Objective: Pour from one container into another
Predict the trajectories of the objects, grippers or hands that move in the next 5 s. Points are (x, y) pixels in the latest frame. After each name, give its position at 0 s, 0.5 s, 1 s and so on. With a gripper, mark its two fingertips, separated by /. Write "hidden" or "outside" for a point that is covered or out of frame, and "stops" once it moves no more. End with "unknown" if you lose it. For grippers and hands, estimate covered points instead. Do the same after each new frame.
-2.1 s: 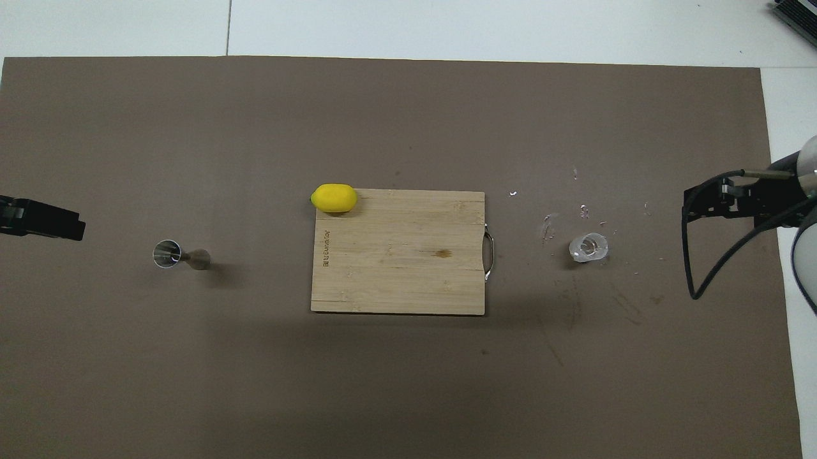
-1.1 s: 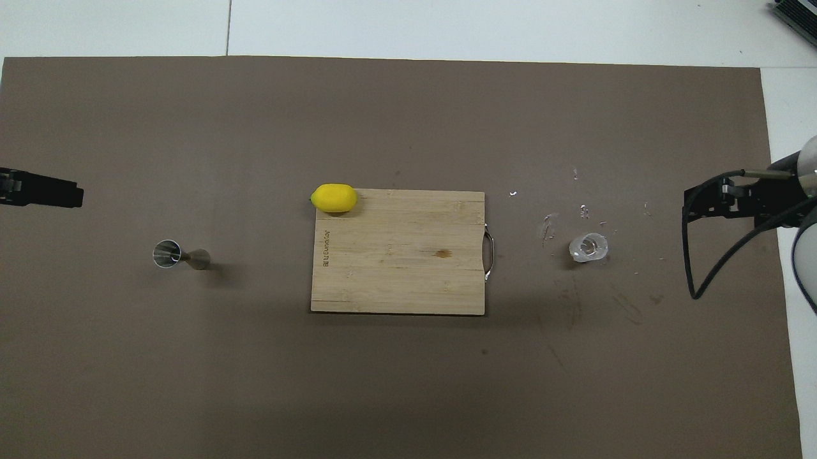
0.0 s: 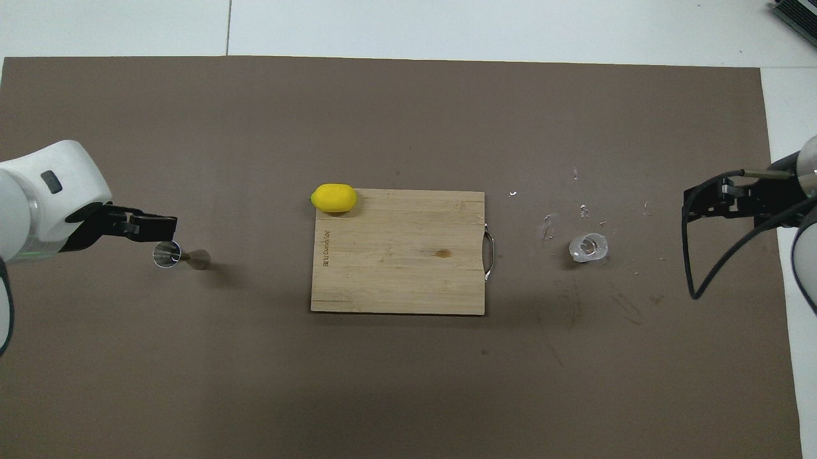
robot's left gripper: (176, 226)/(116, 213) (135, 232)/(97, 201) (152, 233)/(135, 185) (148, 254)/(144, 205) (161, 263)/(160, 214) (147, 273)/(145, 224) (158, 278)/(156, 229) (168, 282)/(167, 233) (171, 281)/(170, 235) (173, 279)/(172, 233) (178, 271)/(177, 238)

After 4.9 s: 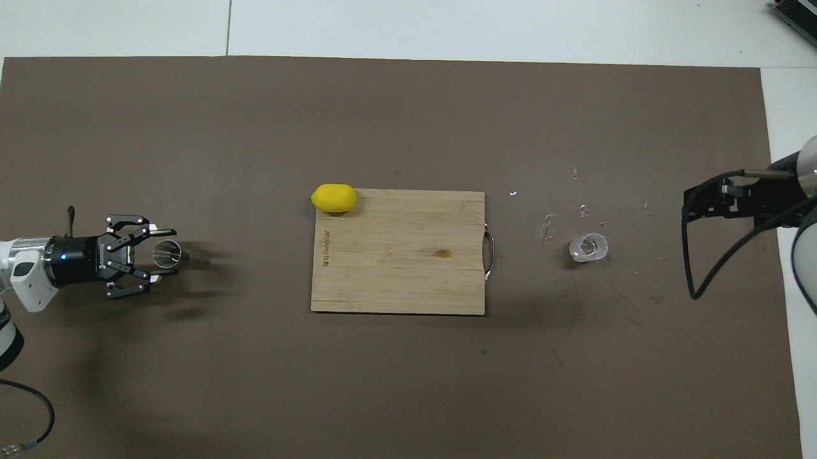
metal jigger: (180, 256) (181, 255) (191, 245) (227, 238) (274, 232) (333, 225) (396, 222) (435, 234) (436, 240) (435, 243) (427, 244)
robot's left gripper: (177, 273)/(176, 236) (180, 268)/(179, 241) (191, 259)/(190, 231) (223, 250)/(225, 221) (269, 246)/(271, 215) (331, 239)/(330, 209) (408, 231)/(401, 202) (454, 247)/(443, 220) (450, 250)/(438, 223) (446, 259)/(426, 213) (416, 249)/(395, 204)
robot's right gripper: (755, 223)/(687, 215) (755, 223)/(687, 216) (755, 223)/(687, 216) (756, 223)/(688, 215) (767, 224)/(699, 214) (768, 224)/(702, 207) (725, 235)/(678, 193) (676, 247)/(649, 198) (645, 247)/(632, 202) (627, 258)/(617, 216) (626, 275)/(614, 234)

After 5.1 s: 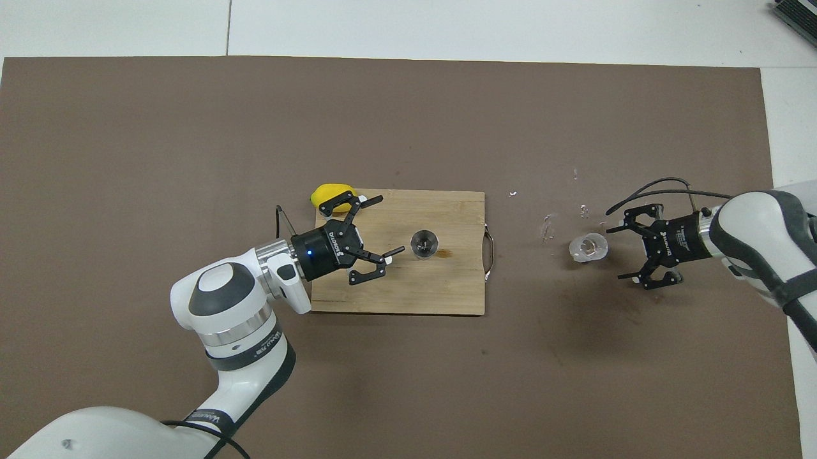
small clear glass: (588, 247) (588, 247) (588, 247) (590, 251) (589, 244) (547, 238) (513, 228) (480, 230) (468, 233) (466, 235) hidden
robot's left gripper: (405, 246)/(384, 200) (347, 247)/(328, 198) (253, 258)/(241, 208) (144, 264)/(143, 212) (96, 247)/(92, 191) (69, 236)/(49, 188) (46, 243)/(13, 200) outside (41, 178)/outside (97, 172)/(30, 161) (131, 192)/(64, 181)
robot's right gripper: (622, 275)/(611, 234) (607, 274)/(598, 232) (590, 271)/(582, 230) (585, 264)/(581, 241) (587, 259)/(584, 235) (539, 253)/(536, 228) (509, 246)/(507, 219) (478, 246)/(476, 219) (471, 250)/(467, 223) (466, 242)/(460, 214) (460, 238)/(452, 212)

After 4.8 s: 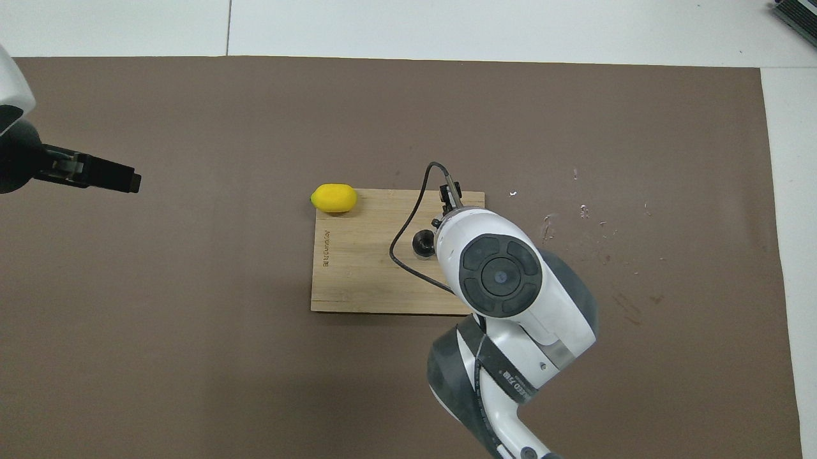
small clear glass: hidden (463, 226) (461, 226) (460, 227) (460, 226) (459, 226) (452, 231) hidden (451, 235) (495, 225) (545, 235)
robot's left gripper: (137, 185)/(70, 174) (109, 189)/(40, 180) (94, 189)/(25, 182) (88, 209)/(18, 203) (121, 235)/(43, 231) (115, 235)/(37, 235) (112, 237)/(35, 237) (107, 236)/(28, 237) (113, 223)/(36, 224) (120, 203)/(45, 204) (128, 190)/(56, 191)
robot's right gripper: (460, 237)/(452, 210) (463, 242)/(452, 217) (463, 240)/(450, 216) (460, 245)/(446, 223) (460, 243)/(445, 221) (460, 243)/(445, 220) (451, 249)/(439, 225) (457, 248)/(446, 223) (456, 246)/(450, 220) (493, 241)/(492, 216) (542, 250)/(540, 226)

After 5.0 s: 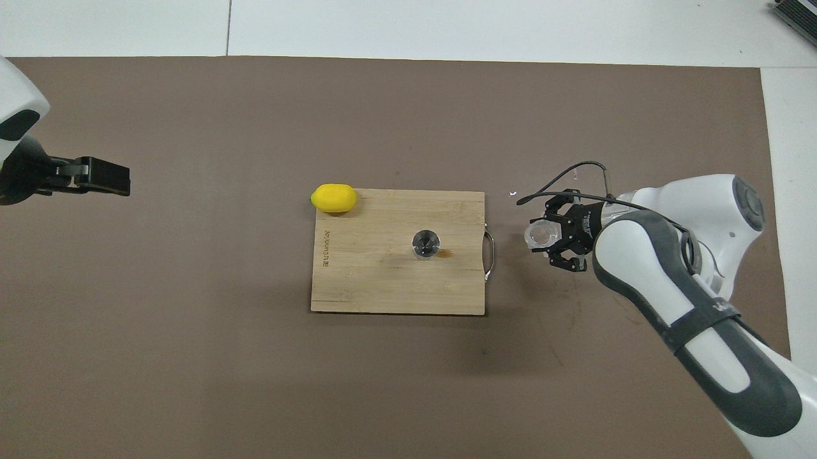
small clear glass: (543, 235) (574, 241) stops
robot's left gripper: (127, 190)/(55, 191) (131, 191)/(59, 191) (132, 192)/(60, 192) (130, 194)/(58, 195) (91, 200)/(19, 199) (104, 198)/(33, 196) (111, 197)/(40, 195) (117, 197)/(47, 193) (124, 196)/(54, 192) stops
robot's right gripper: (538, 250)/(536, 225) (572, 255)/(570, 231) (574, 259)/(571, 234) (584, 269)/(576, 226) (640, 274)/(620, 227) (685, 269)/(638, 246) (737, 219)/(676, 205) (754, 211)/(690, 197) (762, 221)/(696, 213) (771, 221)/(703, 213) (771, 221)/(703, 213)

